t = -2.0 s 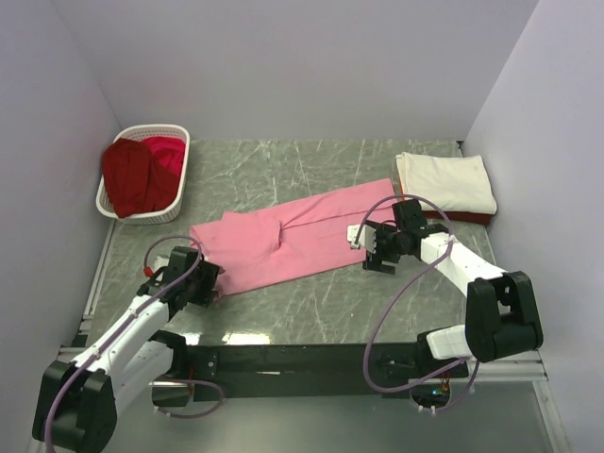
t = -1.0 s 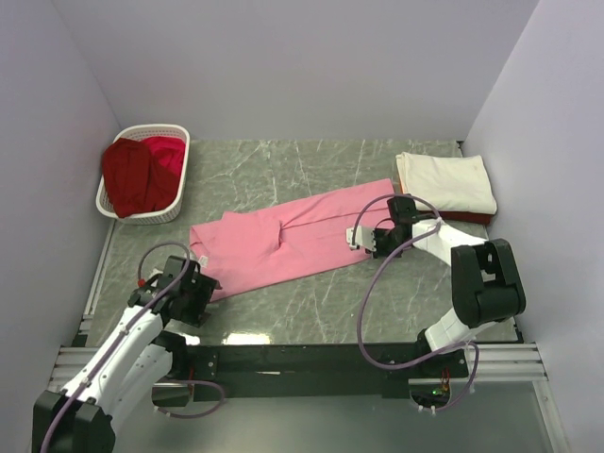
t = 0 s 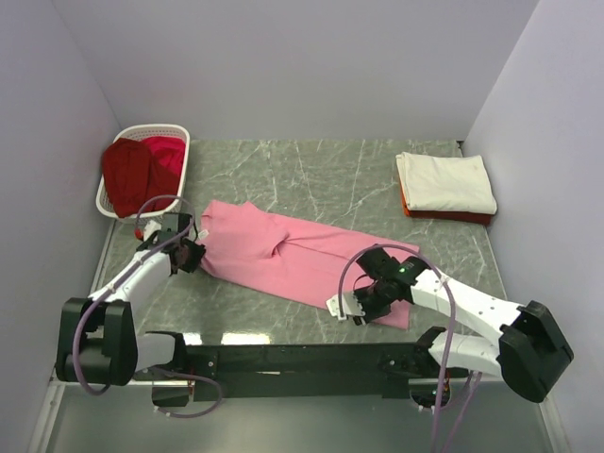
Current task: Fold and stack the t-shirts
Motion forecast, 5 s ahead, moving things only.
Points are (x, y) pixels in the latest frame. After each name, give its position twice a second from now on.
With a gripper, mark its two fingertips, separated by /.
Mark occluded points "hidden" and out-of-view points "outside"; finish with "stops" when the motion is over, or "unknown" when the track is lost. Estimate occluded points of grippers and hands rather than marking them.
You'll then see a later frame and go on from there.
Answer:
pink t-shirt: (305, 263) (300, 263) (300, 263) (300, 263) (315, 242) (327, 229) stops
robot's left gripper: (199, 262)/(202, 255) (185, 229)/(209, 215) (181, 228)/(209, 222) (181, 227)/(209, 222) (182, 227)/(210, 222) (188, 229)/(215, 224) stops
robot's right gripper: (364, 318)/(359, 309) (298, 236)/(302, 225) (270, 212)/(283, 208) (266, 223)/(272, 221) (296, 191)/(296, 191) (336, 194)/(347, 191) (329, 283)/(333, 266) (331, 293)/(333, 284) (333, 287)/(333, 287) (284, 295)/(284, 295) (323, 295)/(327, 280)

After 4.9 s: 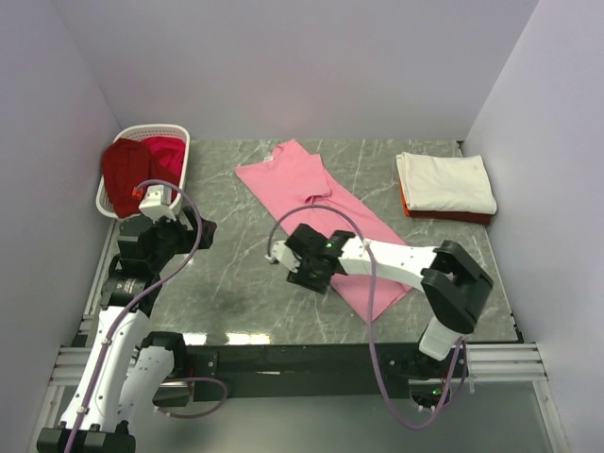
pink t-shirt: (330, 226) (330, 226) (320, 230) (306, 240) (306, 240) (306, 240) (302, 236) stops
robot's left gripper: (187, 227)/(214, 223) (187, 227)/(214, 223) (187, 227)/(214, 223) (187, 227)/(214, 223) (217, 229)/(235, 219) (251, 202)/(260, 195) (256, 188)/(256, 187) (236, 190)/(252, 184) (211, 199)/(230, 196) (208, 208)/(228, 206) (208, 209)/(228, 207)
robot's right gripper: (314, 291)/(318, 276) (339, 297)/(340, 293) (307, 293)/(307, 293) (288, 258)/(292, 249) (335, 175)/(343, 175) (332, 184)/(339, 186) (334, 182)/(341, 184) (329, 167)/(337, 172) (325, 159)/(331, 166) (325, 162)/(326, 164) (327, 159)/(327, 159)

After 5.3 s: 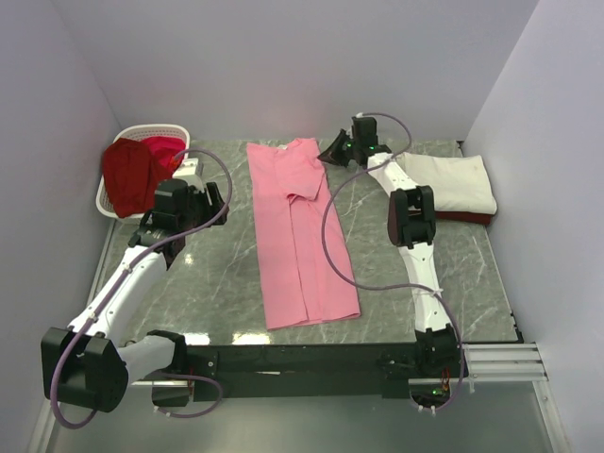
pink t-shirt: (301, 235) (300, 236) (300, 236) (300, 236) (300, 236) (300, 235) (299, 230) (297, 216) (295, 205) (294, 200) (293, 198)
robot's left gripper: (208, 209)/(228, 207) (208, 208)/(228, 207) (223, 210)/(249, 216) (285, 280)/(289, 312) (282, 314)/(280, 340) (286, 311)/(286, 327) (282, 316)/(282, 317) (275, 289)/(275, 290) (269, 226)/(269, 227) (267, 206)/(267, 206) (231, 169)/(256, 186)
robot's right gripper: (318, 157)/(318, 157) (273, 171)/(277, 171) (297, 185)/(304, 177) (338, 276)/(337, 242) (344, 324)/(333, 293) (349, 322)/(339, 294) (341, 306)/(340, 304) (337, 277)/(337, 277) (325, 217)/(325, 217) (321, 199)/(321, 199) (327, 179)/(341, 163)

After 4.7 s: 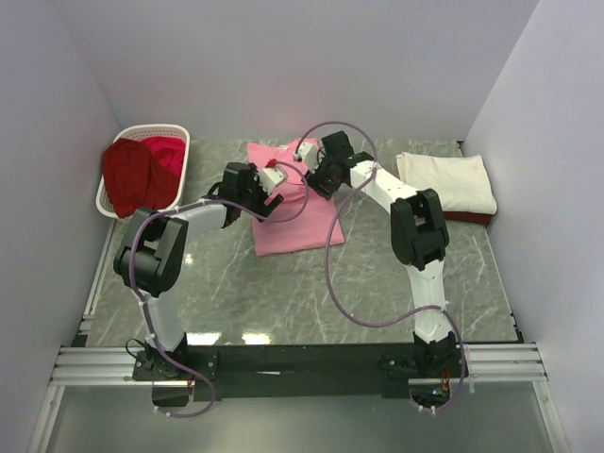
pink t-shirt: (293, 198) (293, 198) (293, 198) (293, 197) (300, 214) (311, 243) (312, 224) (308, 216) (307, 212) (305, 213) (309, 208)
robot's left gripper: (254, 187)/(272, 207) (251, 182)/(269, 210) (262, 245)/(267, 272) (262, 241)/(263, 247) (274, 263)/(274, 263) (279, 292)/(279, 292) (270, 208)/(270, 208) (260, 187)/(275, 202) (240, 167)/(265, 172) (242, 229)/(263, 231) (227, 231)/(251, 239)
robot's right gripper: (319, 194)/(328, 178) (346, 210)/(350, 188) (335, 250)/(329, 227) (331, 237)/(330, 234) (344, 265)/(343, 263) (355, 270)/(355, 268) (340, 190)/(341, 189) (334, 189)/(343, 173) (340, 189)/(359, 183) (327, 205)/(344, 207) (327, 212)/(328, 212)

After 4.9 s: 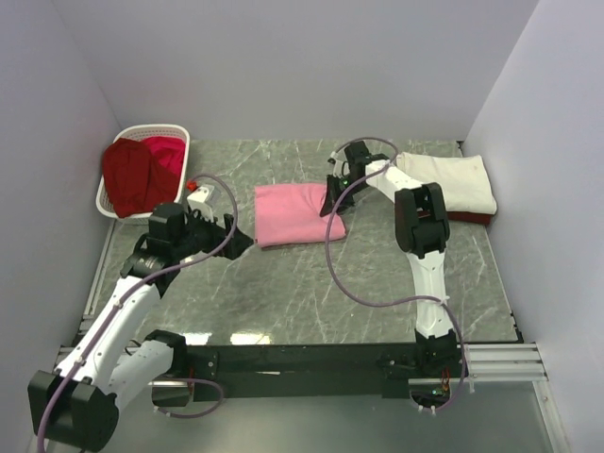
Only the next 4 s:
pink t-shirt: (298, 214) (340, 191) (374, 172) (396, 159) (414, 158) (430, 164) (446, 171) stops
robot's left gripper: (229, 233)/(252, 240) (226, 229)/(250, 237) (225, 228)/(249, 236) (225, 227)/(249, 236) (225, 227)/(249, 236) (226, 228)/(249, 237) (226, 228)/(249, 237) (214, 225)/(242, 232) (172, 217)/(206, 212)
robot's right gripper: (323, 215)/(323, 215) (361, 183)/(361, 183) (396, 149)/(396, 148) (419, 141)/(419, 140) (444, 137)/(444, 137) (455, 152)/(455, 152) (465, 156)/(485, 146) (422, 155)/(447, 146) (422, 175)/(459, 177)

